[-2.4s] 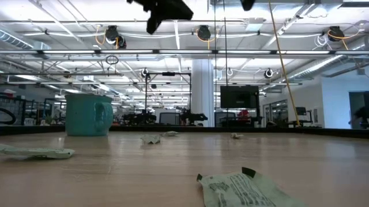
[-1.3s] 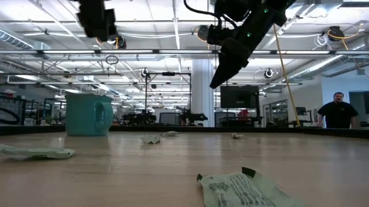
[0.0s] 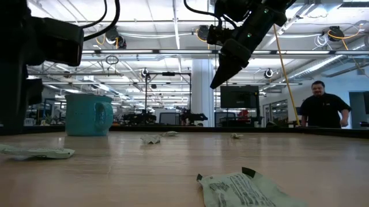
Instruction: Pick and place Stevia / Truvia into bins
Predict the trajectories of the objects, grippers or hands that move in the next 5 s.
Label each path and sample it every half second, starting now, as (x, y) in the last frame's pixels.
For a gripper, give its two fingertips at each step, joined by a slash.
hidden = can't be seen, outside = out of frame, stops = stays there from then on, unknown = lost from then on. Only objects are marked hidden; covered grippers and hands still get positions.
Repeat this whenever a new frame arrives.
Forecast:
flat green sweetener packet: (33, 152) (33, 152) (32, 150) (27, 147) (31, 155) (36, 154) (41, 153) (67, 134) (176, 47) (196, 23) (193, 28)
robot's left gripper: (13, 129)/(6, 112) outside outside (16, 153)/(16, 153) (71, 120)/(71, 119) (49, 145)/(45, 131) (44, 162)/(42, 156) (97, 116)/(97, 116) (185, 35)/(185, 35) (190, 20)/(190, 20) (189, 20)/(189, 20)
robot's right gripper: (212, 92)/(213, 92) (210, 90)/(211, 90) (207, 88)/(209, 88) (206, 85)/(208, 88) (207, 56)/(209, 70) (205, 59)/(208, 72) (204, 58)/(206, 71) (203, 51)/(205, 66) (193, 34)/(194, 50) (185, 18)/(185, 35) (189, 25)/(189, 37)

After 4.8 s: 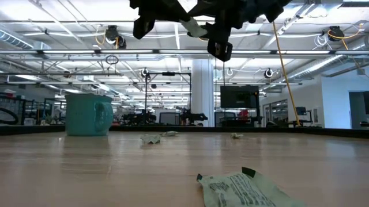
flat green sweetener packet: (193, 27) (193, 29) (194, 30) (231, 35) (342, 77) hidden hidden hidden hidden hidden hidden
robot's left gripper: (188, 20)/(188, 20) (189, 20)/(189, 19) (192, 12)/(193, 8) (190, 23)/(196, 6) (192, 27)/(198, 13) (192, 31)/(198, 18) (191, 37)/(197, 26) (191, 38)/(197, 26) (192, 35)/(198, 22) (182, 46)/(188, 33) (184, 41)/(190, 27)
robot's right gripper: (189, 23)/(189, 40) (189, 30)/(189, 33) (190, 35)/(190, 36) (211, 47)/(211, 48) outside outside outside outside outside (263, 64)/(265, 70) (233, 116)/(241, 122)

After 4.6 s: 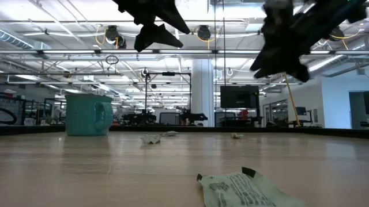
small crumpled sweetener packet: (237, 136) (237, 136) (235, 135) (232, 127) (227, 92) hidden hidden hidden hidden hidden hidden
robot's left gripper: (182, 46)/(189, 33) (184, 40)/(190, 26) (184, 41)/(190, 27) (184, 41)/(190, 27) (184, 42)/(190, 27) (184, 43)/(190, 30) (184, 43)/(190, 30) (184, 43)/(190, 30) (182, 44)/(189, 30) (131, 76)/(139, 68) (125, 79)/(133, 70)
robot's right gripper: (251, 76)/(254, 82) (234, 127)/(242, 131) (238, 142)/(246, 142) (235, 140)/(235, 140) (236, 84)/(236, 84) outside outside (340, 4)/(333, 23) outside (188, 12)/(192, 18) (203, 80)/(208, 84)

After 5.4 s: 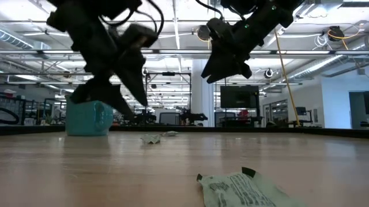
crumpled green sweetener packet: (151, 139) (151, 139) (158, 111) (165, 83) (177, 54) (183, 44) (184, 46) hidden hidden hidden hidden
robot's left gripper: (133, 116)/(147, 105) (137, 148)/(152, 138) (145, 147)/(145, 146) (155, 104)/(155, 104) (174, 46)/(174, 46) (178, 48)/(178, 48) (179, 49)/(179, 49) (177, 54)/(179, 47) (172, 59)/(176, 46) (171, 62)/(175, 51) (171, 65)/(176, 54)
robot's right gripper: (203, 81)/(208, 86) (197, 74)/(201, 79) (193, 68)/(197, 74) (200, 58)/(201, 69) (186, 40)/(187, 53) (185, 42)/(186, 54) (185, 51)/(186, 52) (187, 57)/(187, 57) (237, 58)/(237, 58) outside outside

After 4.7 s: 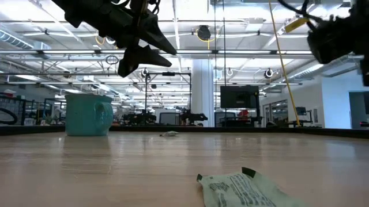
pale folded sweetener packet: (170, 134) (170, 134) (170, 134) (170, 134) (170, 134) (170, 134) (170, 134) (170, 134) (176, 120) (183, 103) (191, 81)
robot's left gripper: (171, 64)/(176, 53) (171, 65)/(176, 54) (171, 66)/(176, 55) (167, 72)/(173, 63) (165, 88)/(171, 80) (158, 129)/(164, 127) (162, 129)/(174, 125) (164, 134)/(178, 131) (165, 137)/(174, 135) (186, 105)/(188, 103) (209, 38)/(209, 37)
robot's right gripper: outside outside outside (311, 44)/(310, 52) (238, 33)/(240, 42) (231, 34)/(234, 42) (231, 33)/(234, 41) (231, 33)/(234, 41) (231, 34)/(234, 42) (236, 50)/(239, 58) (214, 53)/(215, 64)

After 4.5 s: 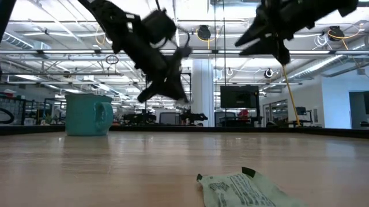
pale folded sweetener packet: (183, 103) (191, 81) (199, 59) (205, 42) (207, 38) (209, 34) (208, 34) (208, 35) (208, 41) hidden hidden
robot's left gripper: (186, 105)/(188, 103) (209, 38)/(209, 37) (208, 42)/(209, 38) (208, 43)/(209, 39) (210, 37)/(211, 34) (211, 33)/(212, 28) (211, 33)/(213, 25) (212, 32)/(214, 22) (210, 37)/(213, 28) (209, 40)/(212, 32) (208, 42)/(211, 33)
robot's right gripper: (236, 50)/(239, 58) (214, 53)/(215, 64) (202, 46)/(202, 57) (202, 38)/(202, 49) (202, 42)/(202, 54) (203, 36)/(202, 48) (203, 34)/(202, 46) (203, 34)/(202, 43) (202, 54)/(202, 55) (243, 37)/(243, 37) outside

